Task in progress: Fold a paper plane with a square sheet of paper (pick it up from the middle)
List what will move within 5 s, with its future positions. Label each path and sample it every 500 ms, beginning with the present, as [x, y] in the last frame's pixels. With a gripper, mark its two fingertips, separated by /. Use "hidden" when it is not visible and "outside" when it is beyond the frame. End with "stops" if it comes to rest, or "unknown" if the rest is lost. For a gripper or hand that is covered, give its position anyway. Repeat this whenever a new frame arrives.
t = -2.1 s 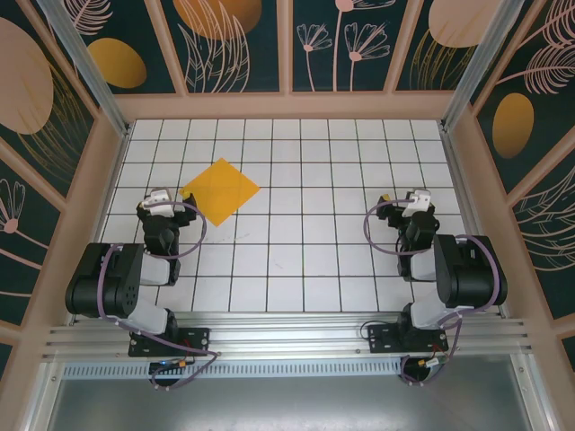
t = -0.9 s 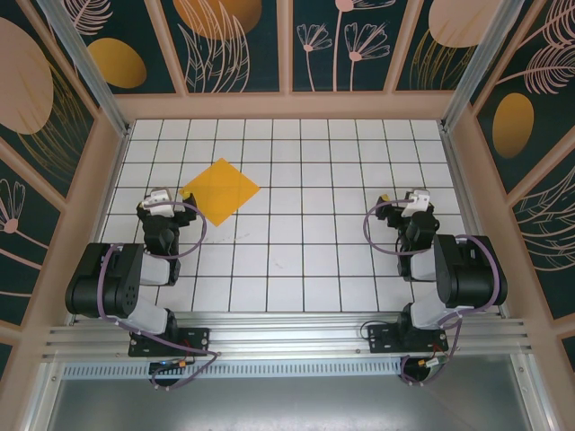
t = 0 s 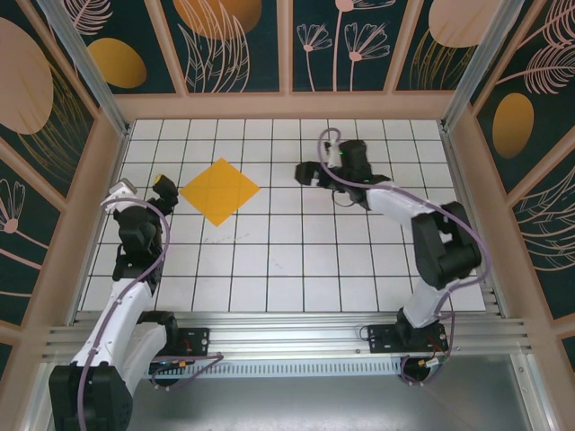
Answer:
orange square paper sheet: [220, 191] [220, 191] [248, 201] [276, 211] [292, 220] [299, 228] stops
robot's left gripper: [131, 195]/[159, 177] [151, 217]/[174, 196] [159, 222]/[181, 202] [177, 220]/[197, 203] [206, 226]/[225, 213] [215, 227]/[233, 216] [219, 230]/[237, 219] stops
robot's right gripper: [298, 171]/[322, 174] [241, 182]/[259, 182] [223, 182]/[239, 183] [265, 194]/[281, 196] [301, 225]/[319, 232] [292, 224]/[312, 225] [291, 224]/[311, 230] [291, 209]/[320, 214] [284, 226]/[313, 228] stops

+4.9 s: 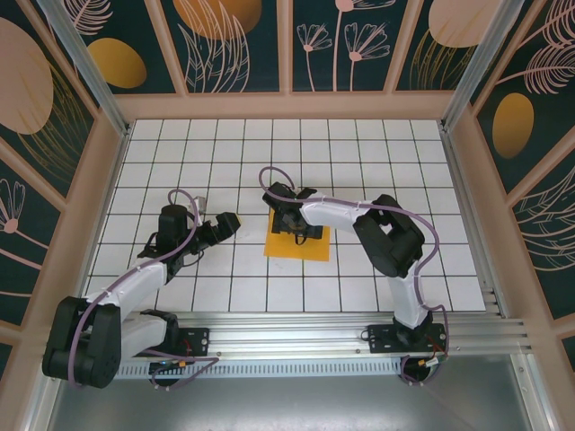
orange square paper sheet: [298, 231] [296, 230] [279, 218] [293, 224] [306, 231] [312, 233] [314, 233] [310, 230] stops
robot's left gripper: [221, 231]/[239, 220] [221, 231]/[239, 221] [221, 232]/[239, 221] [231, 230]/[249, 221] [249, 227]/[268, 220] [256, 225]/[275, 218] [262, 225]/[282, 219] stops
robot's right gripper: [285, 228]/[313, 231] [288, 228]/[306, 229] [277, 216]/[286, 218] [291, 221]/[300, 226] [307, 226]/[321, 233] [315, 228]/[334, 236] [318, 229]/[334, 236] [314, 226]/[326, 230] [309, 225]/[324, 228] stops

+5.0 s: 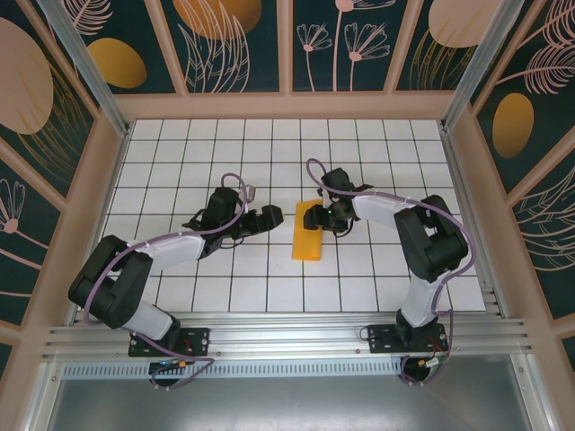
robot's left gripper: [264, 223]/[283, 216] [267, 222]/[284, 216] [282, 217]/[286, 216] [297, 222]/[297, 222] [298, 223]/[299, 222] [300, 229]/[300, 228] stops
robot's right gripper: [308, 226]/[324, 228] [308, 227]/[325, 228] [309, 228]/[325, 229] [309, 228]/[325, 229] [309, 228]/[325, 229] [309, 228]/[325, 230] [308, 225]/[325, 227] [317, 212]/[319, 213] [312, 225]/[314, 226] [318, 238]/[320, 240] [318, 235]/[321, 236]

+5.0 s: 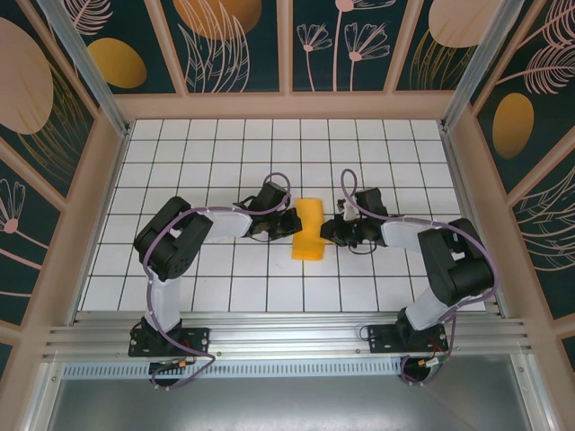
robot's right gripper: [318, 235]/[320, 236] [318, 246]/[320, 247] [316, 255]/[318, 256] [316, 253]/[318, 254] [317, 244]/[319, 245] [319, 225]/[321, 226] [321, 229]/[323, 230] [319, 221]/[321, 222] [317, 210]/[319, 211] [319, 212]/[321, 214] [320, 208]/[322, 209]

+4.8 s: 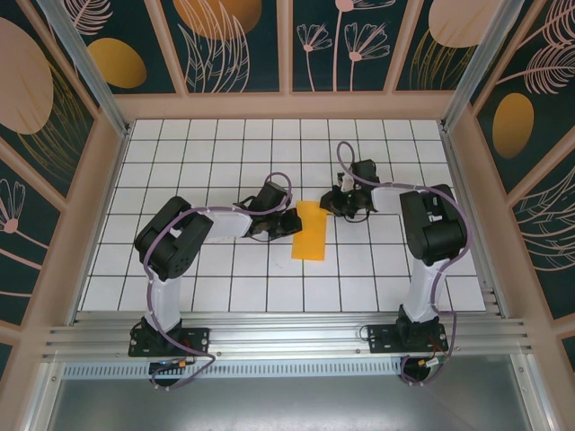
robot's left gripper: [299, 228]/[300, 228] [299, 228]/[300, 228] [299, 228]/[300, 228] [299, 228]/[300, 228] [299, 228]/[300, 228] [299, 228]/[300, 227] [284, 220]/[296, 216] [287, 225]/[299, 220] [287, 229]/[299, 224] [289, 231]/[301, 225] [296, 230]/[304, 226]
robot's right gripper: [320, 206]/[322, 208] [320, 205]/[322, 207] [320, 203]/[322, 204] [320, 201]/[322, 202] [320, 201]/[323, 203] [330, 195]/[337, 199] [323, 222]/[333, 226] [316, 228]/[326, 233] stops

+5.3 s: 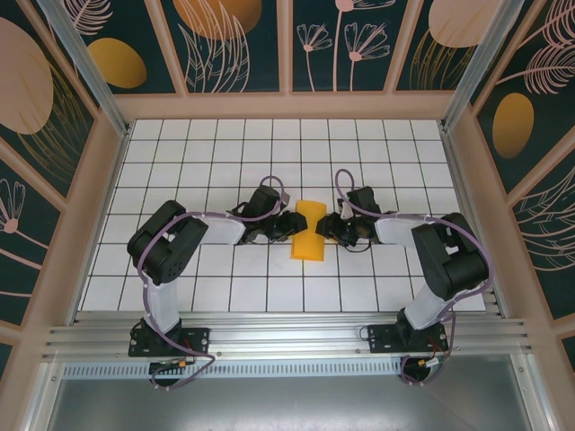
robot's left gripper: [300, 231]/[307, 226] [300, 220]/[306, 216] [307, 220]/[308, 218] [306, 219]/[308, 218] [306, 219]/[308, 218] [306, 220]/[308, 219] [288, 211]/[298, 205] [269, 212]/[276, 208] [287, 229]/[288, 229] [291, 243]/[292, 242] [292, 243]/[293, 242]
robot's right gripper: [317, 231]/[326, 236] [321, 224]/[335, 230] [314, 236]/[330, 237] [293, 253]/[312, 246] [297, 249]/[314, 242] [304, 246]/[308, 244] [307, 243]/[307, 242] [299, 240]/[299, 240] [301, 246]/[301, 246] [303, 245]/[303, 245] [307, 242]/[307, 242]

